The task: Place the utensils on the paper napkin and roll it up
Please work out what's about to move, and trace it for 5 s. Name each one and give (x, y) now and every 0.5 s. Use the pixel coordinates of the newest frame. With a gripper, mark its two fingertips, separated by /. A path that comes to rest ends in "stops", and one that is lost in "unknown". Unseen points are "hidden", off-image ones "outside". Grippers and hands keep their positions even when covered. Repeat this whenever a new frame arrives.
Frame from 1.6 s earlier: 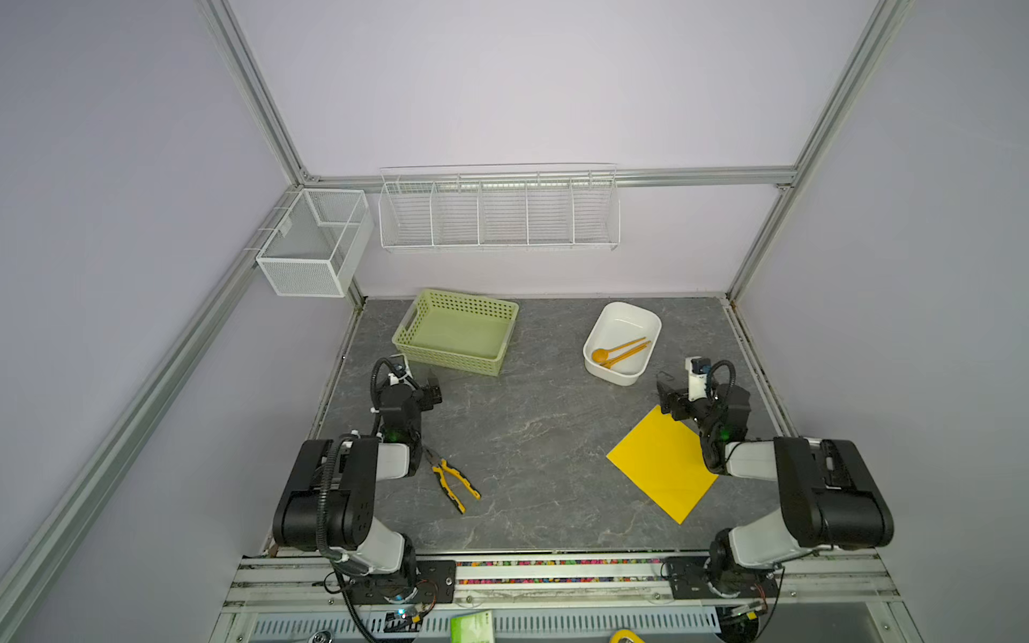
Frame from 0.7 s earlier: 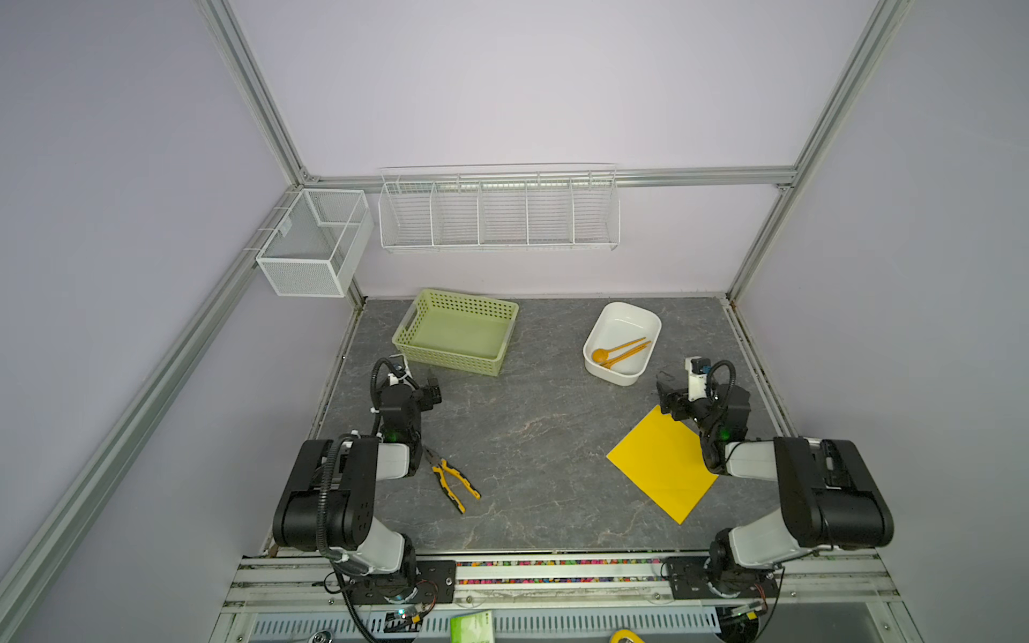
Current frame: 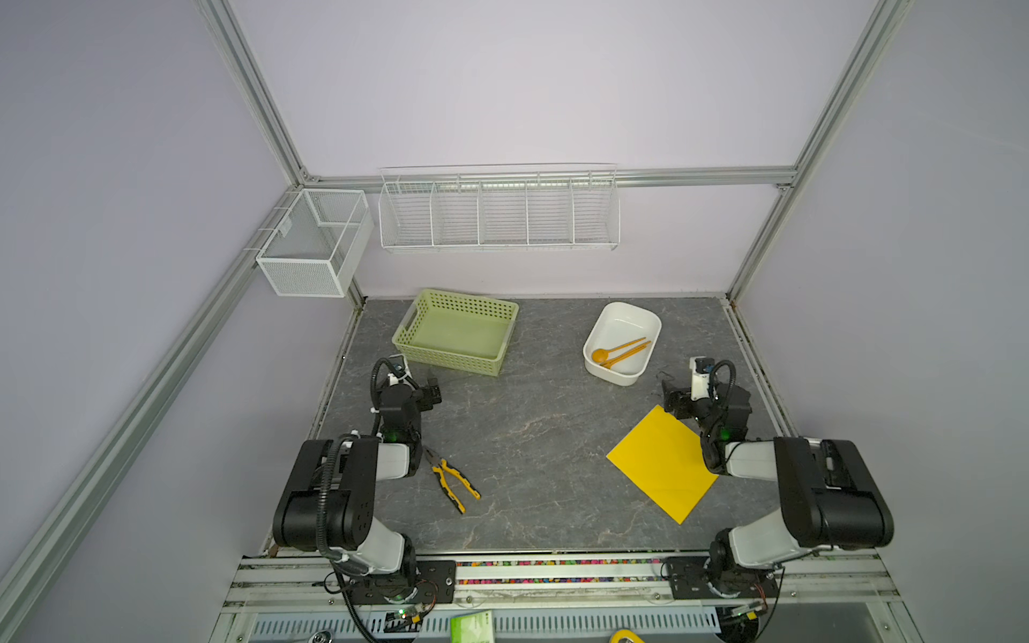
yellow paper napkin: (667, 461) (667, 461) (667, 461) (667, 461) (667, 461) (658, 459) (630, 452) (592, 448) (574, 444) stops
robot's left gripper: (389, 379)/(429, 372) (381, 381)/(421, 372) (380, 361)/(420, 348) (412, 374)/(448, 359) (421, 376)/(458, 368) (396, 366)/(439, 359) (392, 367)/(435, 358) (397, 370)/(439, 360) stops
robot's right gripper: (663, 381)/(695, 378) (668, 367)/(701, 364) (649, 381)/(683, 379) (617, 432)/(651, 435) (601, 452)/(634, 457) (591, 456)/(623, 460) (556, 456)/(588, 458) (516, 447)/(549, 451) (502, 437)/(533, 442) (501, 434)/(534, 439) (516, 409)/(549, 413)

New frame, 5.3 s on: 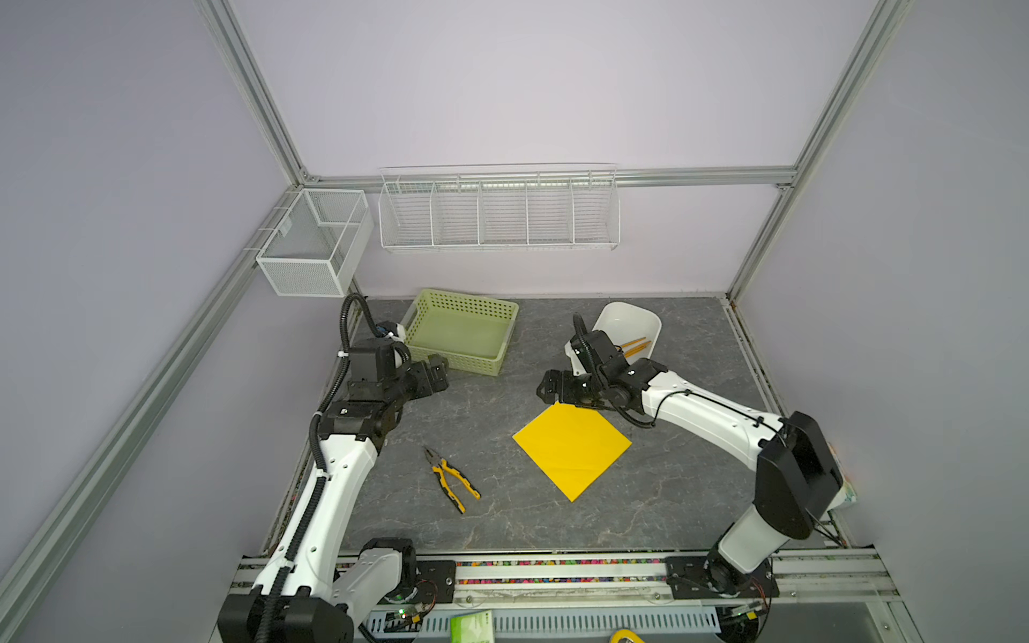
green plastic basket: (457, 331) (457, 331) (457, 331) (457, 331) (457, 331) (457, 331) (457, 331) (457, 331) (457, 331) (464, 335) (476, 341)
robot's left gripper: (405, 373)/(445, 363) (439, 359)/(476, 353) (446, 349)/(483, 349) (438, 348)/(477, 351) (444, 353)/(482, 355) (445, 355)/(481, 350) (450, 364)/(484, 357) (463, 360)/(492, 351) (460, 363)/(488, 348) (459, 369)/(481, 356) (462, 366)/(467, 363)
robot's right gripper: (538, 392)/(571, 397) (567, 379)/(601, 385) (587, 357)/(619, 367) (605, 372)/(638, 383) (617, 373)/(650, 384) (628, 374)/(663, 383) (644, 382)/(680, 392) (654, 383)/(692, 392) stops

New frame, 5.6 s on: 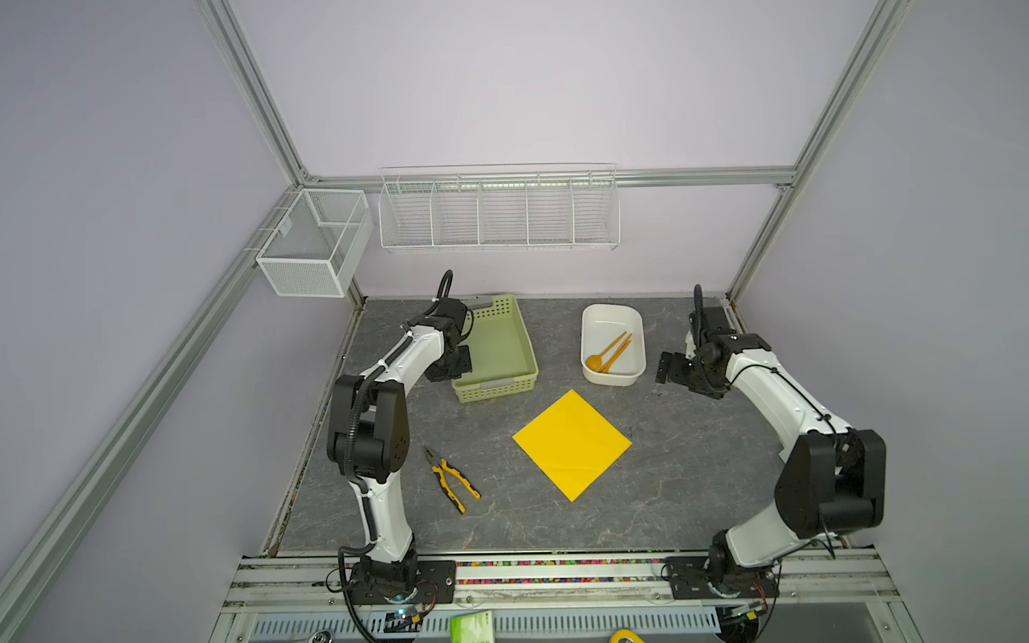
robot's left gripper: (453, 376)/(455, 376) (437, 383)/(442, 383) (427, 382)/(443, 383) (423, 372)/(441, 372) (419, 368)/(438, 368) (420, 352)/(439, 350) (419, 361)/(437, 352) (400, 350)/(419, 343) (393, 348)/(414, 343) stops
robot's right gripper: (659, 377)/(698, 388) (658, 378)/(696, 388) (645, 358)/(677, 366) (622, 357)/(644, 360) (612, 375)/(621, 376) (617, 384)/(627, 384) (613, 356)/(624, 360) (613, 351)/(619, 356) (603, 343)/(609, 349) (603, 348)/(609, 353) (611, 352)/(616, 357)

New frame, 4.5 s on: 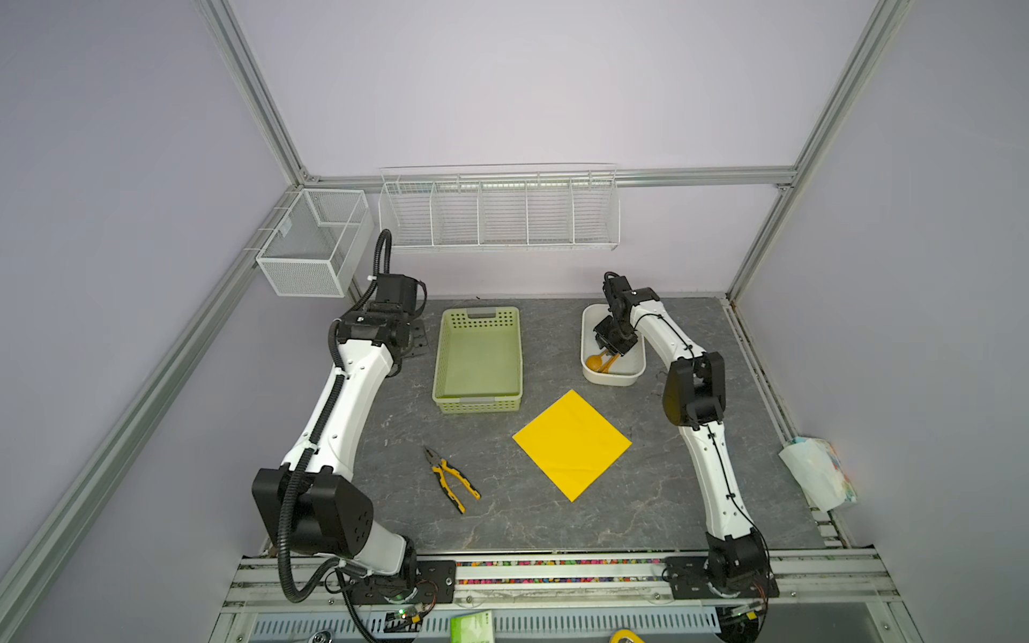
robot's left gripper: (392, 348)/(414, 343) (388, 348)/(410, 344) (387, 348)/(409, 344) (387, 348)/(409, 344) (396, 332)/(418, 327) (421, 312)/(442, 307) (473, 291)/(491, 288) (528, 316)/(543, 316) (537, 343)/(551, 345) (540, 356)/(552, 357) (552, 362)/(554, 362)
robot's right gripper: (603, 347)/(609, 353) (610, 351)/(615, 356) (615, 357)/(619, 359) (612, 344)/(614, 346) (613, 322)/(615, 323) (612, 336)/(614, 337) (582, 350)/(583, 348) (574, 359)/(574, 357) stops

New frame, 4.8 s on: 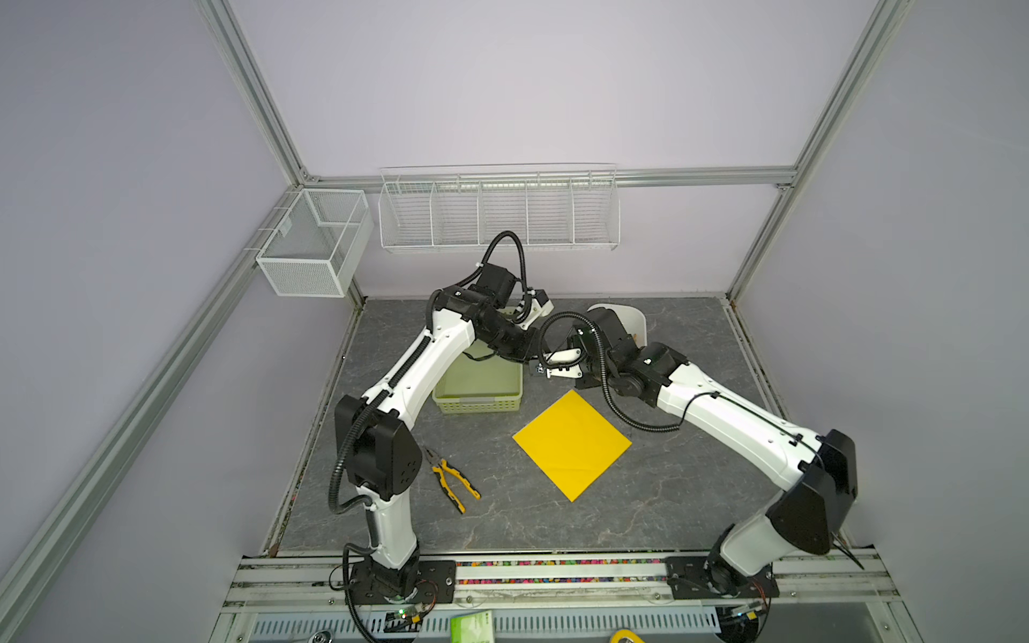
robot's left gripper: (548, 360)/(554, 361) (552, 360)/(553, 360) (544, 354)/(545, 355) (535, 351)/(535, 351) (519, 363)/(520, 363) (519, 351)/(520, 352) (520, 350)/(521, 350) (520, 352)/(521, 353) (520, 353)/(520, 353) (520, 355)/(534, 362) (533, 349)/(547, 362)
robot's right gripper: (569, 354)/(569, 351) (573, 358)/(572, 345) (588, 344)/(603, 324) (584, 349)/(604, 351) (563, 352)/(576, 363) (548, 335)/(556, 347) (533, 329)/(537, 337) (533, 323)/(534, 328) (532, 323)/(533, 325) (546, 329)/(547, 330) (561, 339)/(563, 338)

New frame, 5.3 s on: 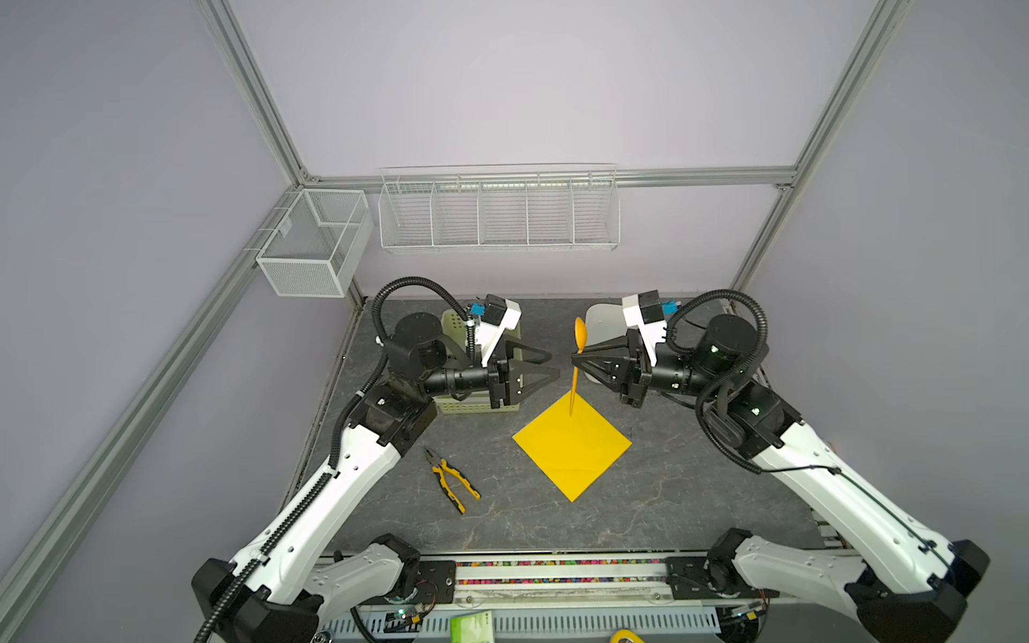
orange spoon: (577, 360) (571, 375) (574, 371) (576, 367) (574, 363) (568, 375) (564, 405) (564, 424) stops
robot's left gripper: (551, 356)/(557, 372) (568, 378)/(570, 389) (575, 383)/(575, 386) (575, 382)/(575, 384) (574, 363)/(574, 363) (569, 379)/(569, 380) (562, 414)/(563, 414) (563, 426)/(563, 426) stops
robot's right gripper: (571, 358)/(571, 356) (565, 376)/(565, 373) (568, 370)/(568, 367) (569, 373)/(570, 362) (598, 376)/(605, 362) (623, 363)/(633, 358) (630, 377)/(640, 373) (636, 381)/(646, 377) (642, 389)/(652, 386) stops

